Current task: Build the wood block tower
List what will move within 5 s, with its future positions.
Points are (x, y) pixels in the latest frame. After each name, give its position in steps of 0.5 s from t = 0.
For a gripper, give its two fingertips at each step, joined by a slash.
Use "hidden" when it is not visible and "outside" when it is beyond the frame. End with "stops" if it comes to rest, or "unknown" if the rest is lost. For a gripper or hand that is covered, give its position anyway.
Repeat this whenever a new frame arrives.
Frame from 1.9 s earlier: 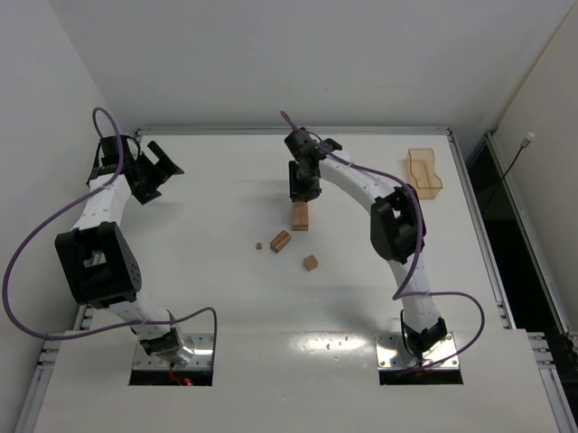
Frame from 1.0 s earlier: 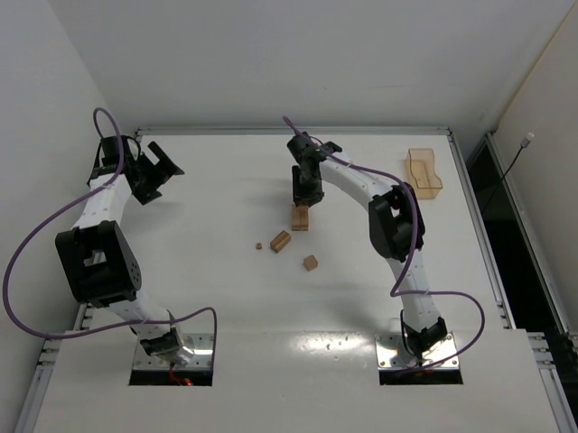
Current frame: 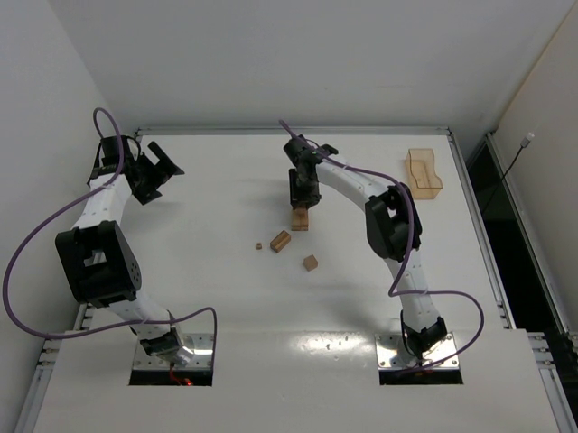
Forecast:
plain wood cube: (311, 262) (311, 262) (311, 262) (311, 262) hidden hidden (311, 262) hidden hidden hidden (297, 221)
robot's left gripper: (164, 191)/(184, 172) (164, 191)/(184, 172) (164, 192)/(184, 172) (161, 194)/(182, 175) (162, 196)/(183, 177) (161, 196)/(182, 177) (160, 196)/(182, 177) (160, 196)/(181, 177) (163, 206)/(184, 186) stops
robot's right gripper: (296, 208)/(302, 208) (292, 208)/(305, 208) (290, 207)/(312, 204) (319, 274)/(330, 254) (299, 259)/(308, 250) (309, 255)/(319, 251) (304, 265)/(314, 261) (306, 268)/(311, 265) (304, 244)/(310, 242) (292, 229)/(299, 228) (291, 224)/(298, 223)

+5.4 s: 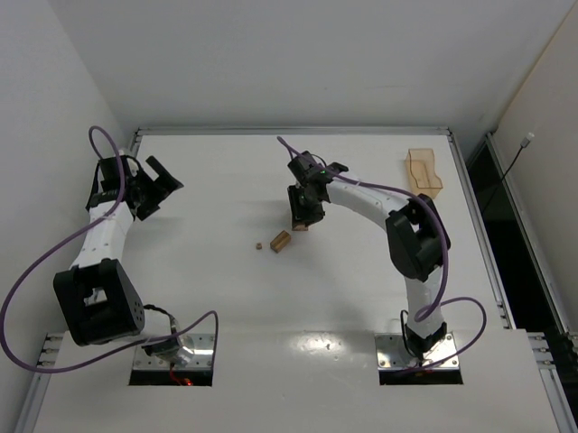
robot's left gripper: (162, 204)/(182, 184) (163, 205)/(183, 185) (163, 205)/(183, 185) (163, 204)/(183, 184) (163, 205)/(184, 185) (163, 205)/(184, 185) (164, 205)/(184, 186) (198, 210)/(223, 200) (253, 230)/(280, 234) (271, 242)/(289, 249) (278, 243)/(292, 250)
robot's right gripper: (295, 225)/(301, 225) (298, 222)/(304, 222) (295, 221)/(302, 221) (294, 221)/(300, 220) (294, 220)/(300, 220) (292, 219)/(305, 219) (288, 220)/(312, 219) (316, 200)/(344, 189) (366, 196)/(397, 184) (382, 206)/(412, 195) (388, 214)/(419, 205)

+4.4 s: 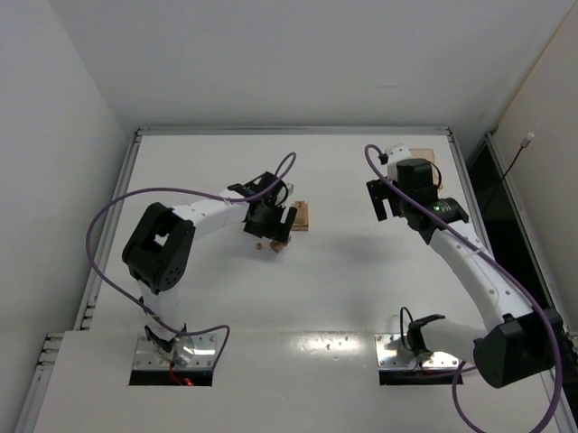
oblong wood block: (281, 241) (281, 241) (281, 241) (281, 241) (277, 238) (274, 214) (281, 193) (290, 200) (296, 200) (299, 203) (300, 206)
robot's left gripper: (267, 238)/(287, 244) (280, 244)/(293, 250) (276, 241)/(286, 246) (280, 239)/(287, 243) (280, 239)/(286, 242) (270, 218)/(277, 219) (285, 186)/(291, 187) (293, 198)/(299, 199) (298, 200)/(305, 201) (303, 208)/(310, 208) (302, 205)/(309, 206)
robot's right gripper: (381, 204)/(411, 193) (388, 212)/(419, 202) (386, 217)/(417, 208) (384, 218)/(415, 210) (385, 219)/(415, 212) (383, 220)/(413, 213) (384, 220)/(413, 215) (384, 221)/(413, 216) stops

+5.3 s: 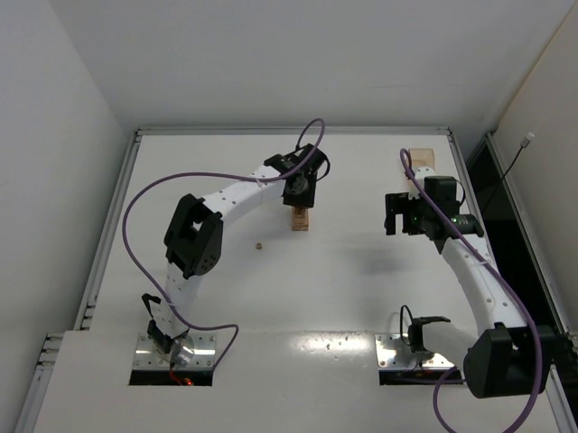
robot's left gripper: (301, 206)/(308, 207) (300, 205)/(307, 206) (299, 207)/(306, 208) (289, 205)/(315, 208) (259, 202)/(287, 204) (166, 194)/(193, 180) (164, 194)/(189, 179) stops
robot's right gripper: (385, 223)/(413, 220) (384, 225)/(413, 222) (384, 226)/(412, 222) (382, 228)/(410, 225) (374, 232)/(397, 224) (288, 243)/(291, 223) (264, 241)/(267, 229) (255, 242)/(258, 230) (254, 249)/(257, 237) (256, 249)/(257, 243) (257, 244)/(258, 243)

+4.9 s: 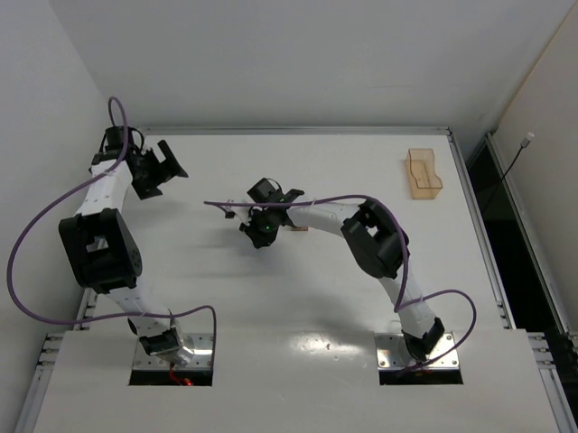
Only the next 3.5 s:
robot's left gripper: (165, 190)/(188, 175) (175, 201)/(199, 186) (181, 197)/(206, 183) (181, 195)/(206, 181) (182, 195)/(206, 181) (182, 195)/(206, 181) (182, 195)/(206, 180) (198, 204)/(224, 196)
robot's right gripper: (256, 245)/(257, 244) (257, 206)/(258, 205) (298, 192)/(300, 192) (300, 200)/(302, 200) (300, 203)/(302, 203) (298, 203)/(301, 203) (293, 202)/(305, 202) (301, 182)/(325, 176)

